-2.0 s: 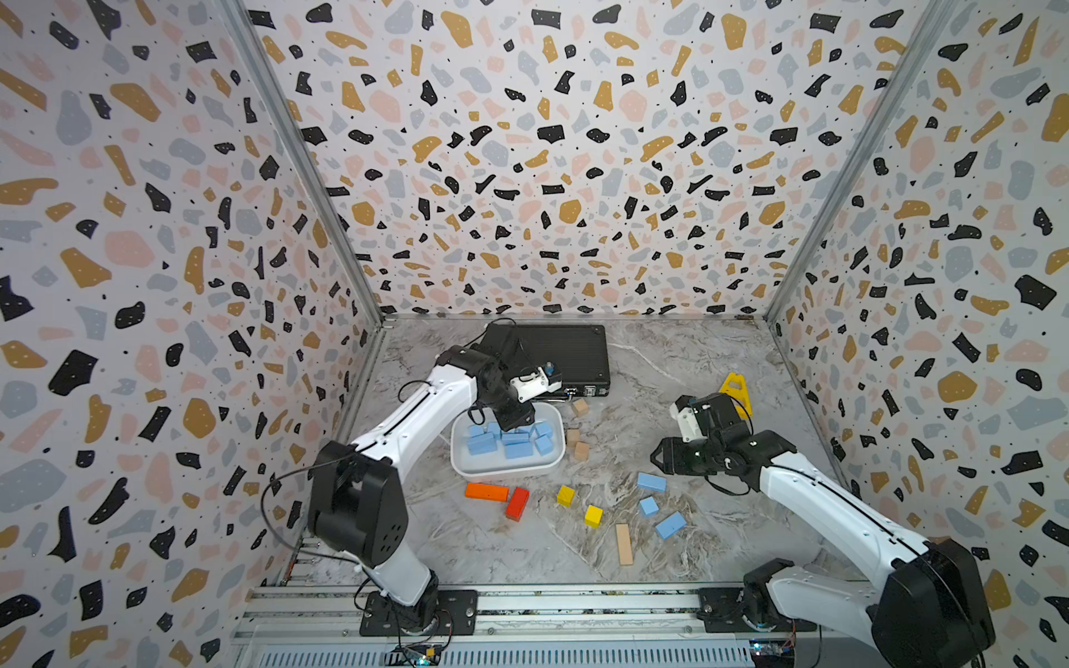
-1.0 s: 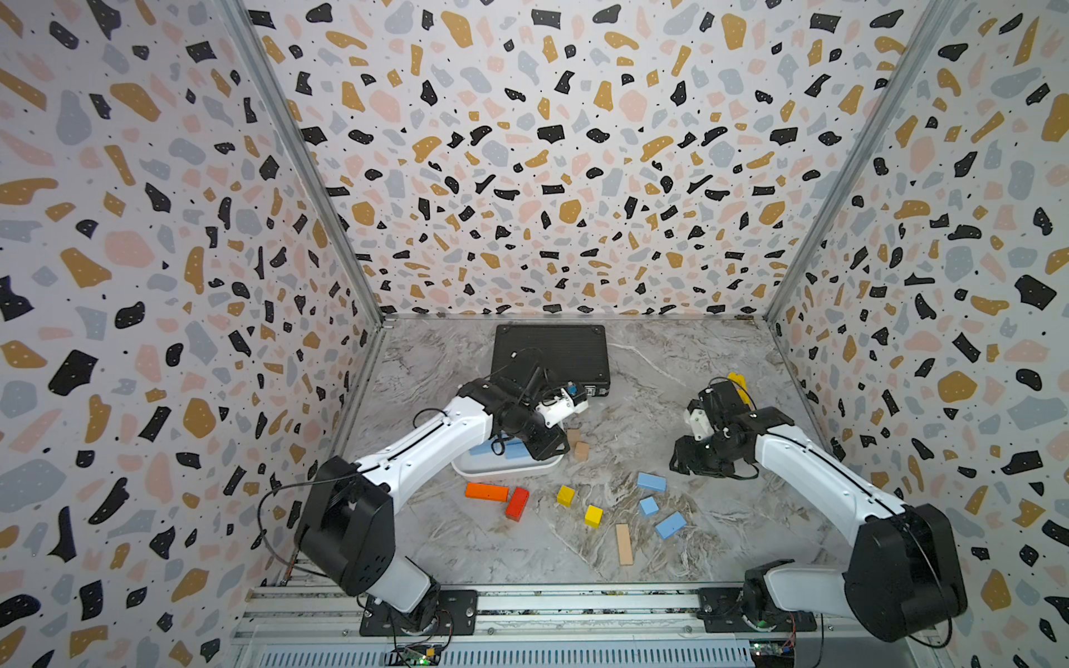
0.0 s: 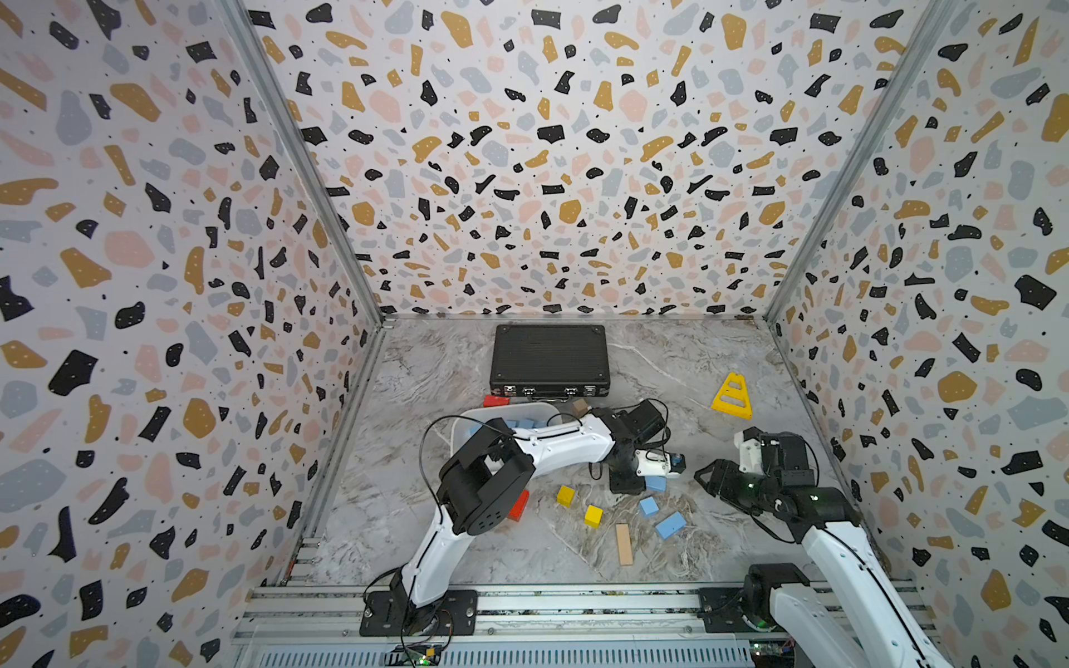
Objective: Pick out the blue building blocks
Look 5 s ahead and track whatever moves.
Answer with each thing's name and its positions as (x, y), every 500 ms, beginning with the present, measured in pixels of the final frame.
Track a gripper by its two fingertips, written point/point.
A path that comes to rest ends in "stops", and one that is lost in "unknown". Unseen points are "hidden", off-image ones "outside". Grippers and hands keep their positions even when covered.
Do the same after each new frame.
blue rectangular block: (651, 481) hidden hidden hidden hidden hidden hidden (538, 431) hidden hidden hidden
left gripper: (621, 493)/(643, 491) (624, 490)/(645, 489) (626, 488)/(646, 487) (628, 486)/(648, 484) (579, 473)/(599, 471) (529, 460)/(549, 457) (501, 449)/(521, 445) (503, 439)/(525, 434) (527, 447)/(549, 443) (562, 470)/(583, 470) (598, 495)/(617, 501)
right gripper: (693, 476)/(707, 491) (692, 476)/(705, 491) (691, 476)/(704, 491) (690, 476)/(703, 491) (667, 462)/(681, 478) (645, 448)/(658, 464) (633, 440)/(646, 457) (637, 442)/(649, 459) (659, 439)/(673, 454) (680, 438)/(695, 454) (694, 440)/(710, 459)

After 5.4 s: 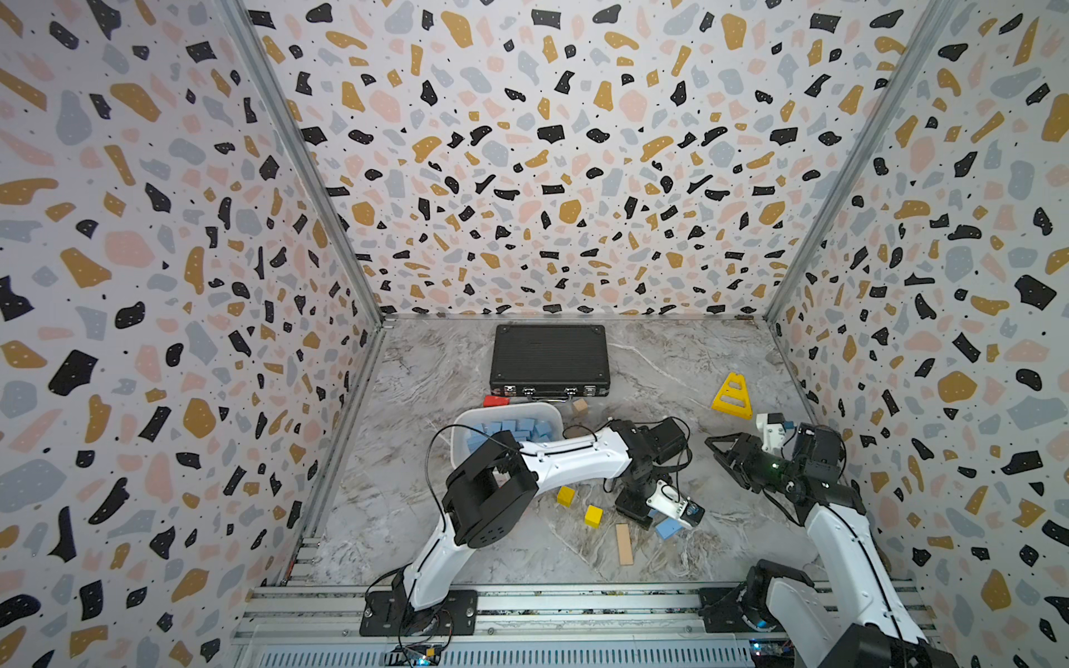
left gripper: (626, 516)/(645, 526) (626, 513)/(643, 521) (626, 513)/(643, 521) (585, 466)/(603, 469) (519, 454)/(540, 448) (526, 449)/(546, 441) (524, 452)/(545, 444) (523, 455)/(544, 446) (521, 457)/(542, 448) stops
right gripper: (705, 441)/(722, 463) (703, 444)/(720, 464) (705, 449)/(721, 469) (676, 443)/(695, 461) (628, 434)/(645, 449) (625, 429)/(641, 446) (625, 430)/(641, 446) (626, 432)/(642, 447) (631, 439)/(645, 453) (641, 451)/(656, 463) (678, 508)/(701, 514)

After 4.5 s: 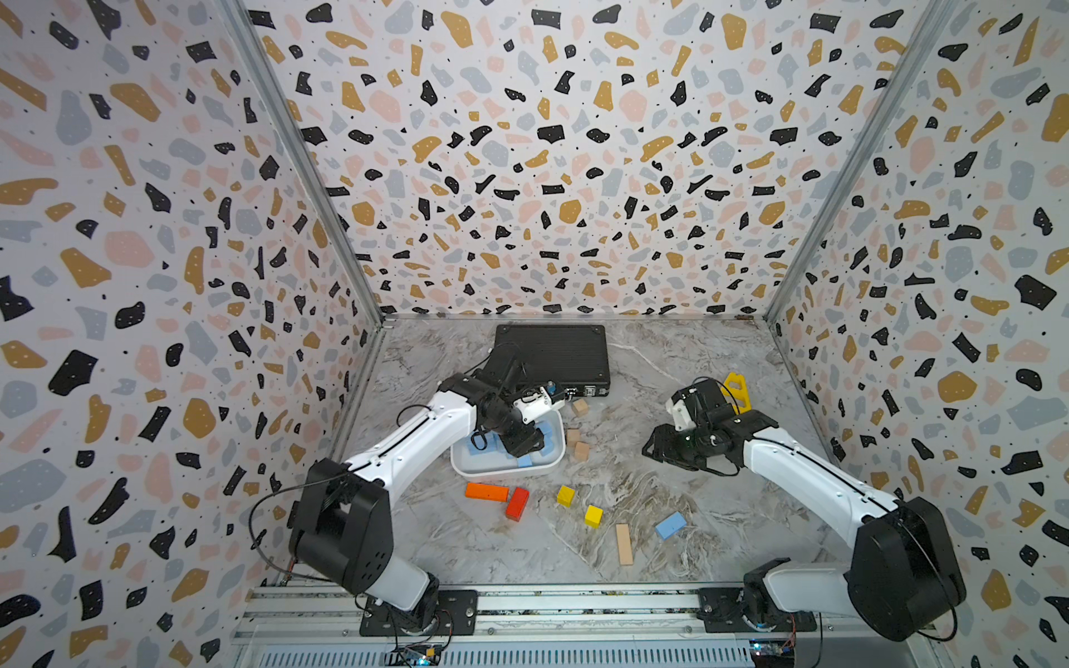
blue rectangular block: (670, 524) (670, 524) (670, 524) (664, 521) (662, 509) (593, 445) hidden hidden (545, 443) (545, 443) (561, 443)
left gripper: (519, 458)/(543, 446) (518, 463)/(538, 448) (511, 451)/(529, 434) (510, 451)/(528, 434) (507, 449)/(524, 433) (473, 432)/(481, 415) (459, 429)/(468, 412) (460, 429)/(469, 412) (462, 428)/(470, 412) (464, 434)/(476, 422) (490, 439)/(502, 428)
right gripper: (641, 451)/(656, 463) (678, 508)/(701, 514) (661, 521)/(687, 529) (653, 518)/(678, 523) (650, 508)/(675, 511) (585, 445)/(604, 443) (528, 448)/(548, 441) (529, 448)/(550, 440) (532, 439)/(553, 431) (594, 413)/(601, 424) (628, 414)/(634, 429)

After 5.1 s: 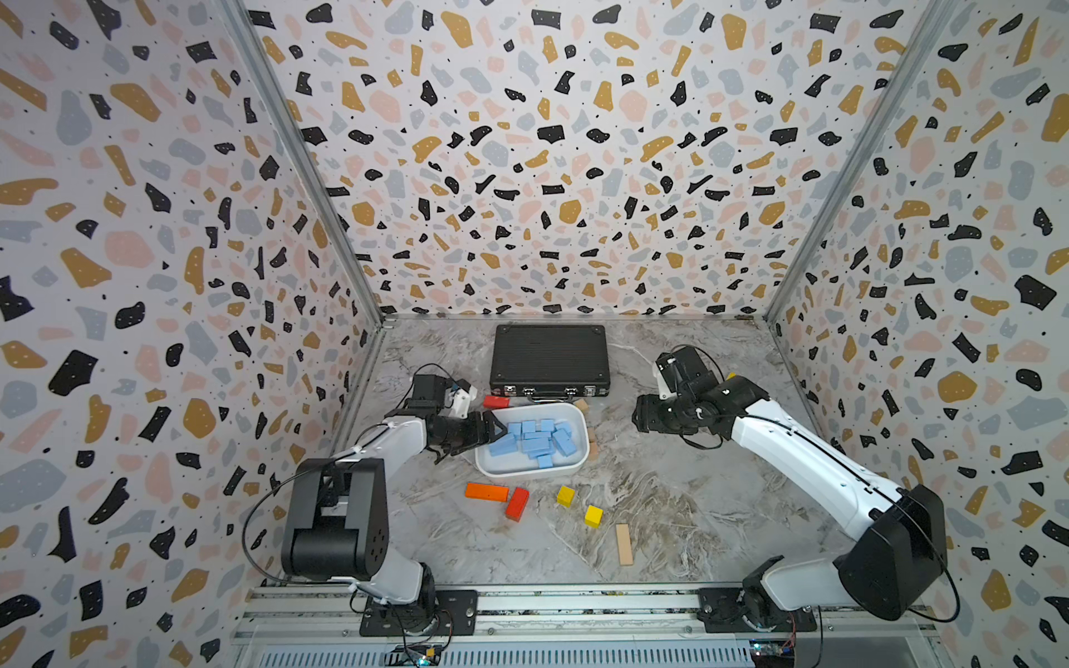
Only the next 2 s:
left gripper: (496, 439)/(508, 429) (467, 425)/(472, 410) (470, 452)/(472, 431) (470, 454)/(470, 432) (466, 448)/(465, 425)
right gripper: (633, 416)/(640, 431) (685, 412)/(691, 427) (706, 428)/(711, 443) stops

